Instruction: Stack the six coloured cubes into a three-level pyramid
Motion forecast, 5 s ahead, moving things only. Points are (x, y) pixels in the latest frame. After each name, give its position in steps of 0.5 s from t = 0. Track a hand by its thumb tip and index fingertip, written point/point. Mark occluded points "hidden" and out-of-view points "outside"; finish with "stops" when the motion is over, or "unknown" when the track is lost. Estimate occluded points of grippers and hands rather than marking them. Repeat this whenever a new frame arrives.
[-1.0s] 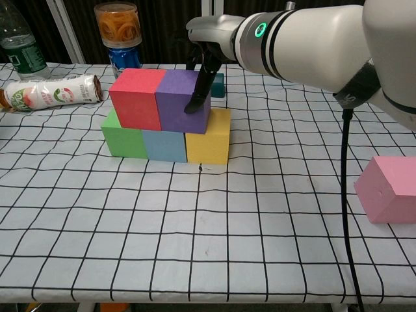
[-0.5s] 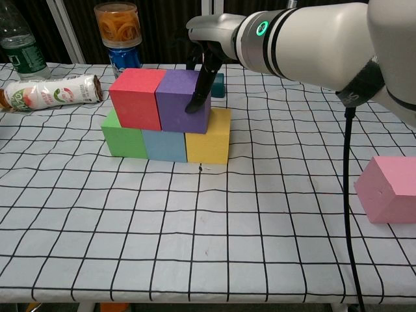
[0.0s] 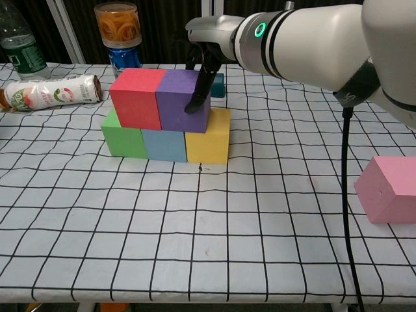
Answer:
pink cube: (396, 189) (396, 189) (396, 189) (396, 189) (394, 184) (374, 147) (285, 49) (196, 29) (167, 39) (154, 48) (152, 54)
black five-fingered robot hand: (187, 111)/(188, 73) (223, 90)/(217, 40) (319, 100)/(299, 50) (415, 168)/(400, 124) (414, 188)/(395, 140) (393, 158)/(371, 113) (301, 51)/(282, 15) (197, 18)/(190, 0) (166, 35)/(166, 13) (151, 47)/(155, 23) (151, 53)/(154, 28)

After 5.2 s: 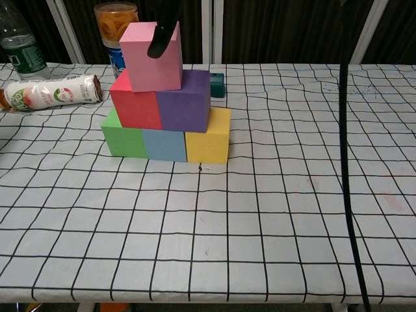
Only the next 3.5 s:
pink cube: (152, 56) (152, 55) (154, 51) (157, 48) (153, 52) (158, 55) stops
black five-fingered robot hand: (151, 55)/(155, 29) (157, 56)/(157, 27) (159, 53)/(162, 25) (160, 51)/(166, 24) (157, 55)/(162, 27) (162, 59)/(166, 30) (168, 54)/(170, 24) (194, 28)/(188, 0)

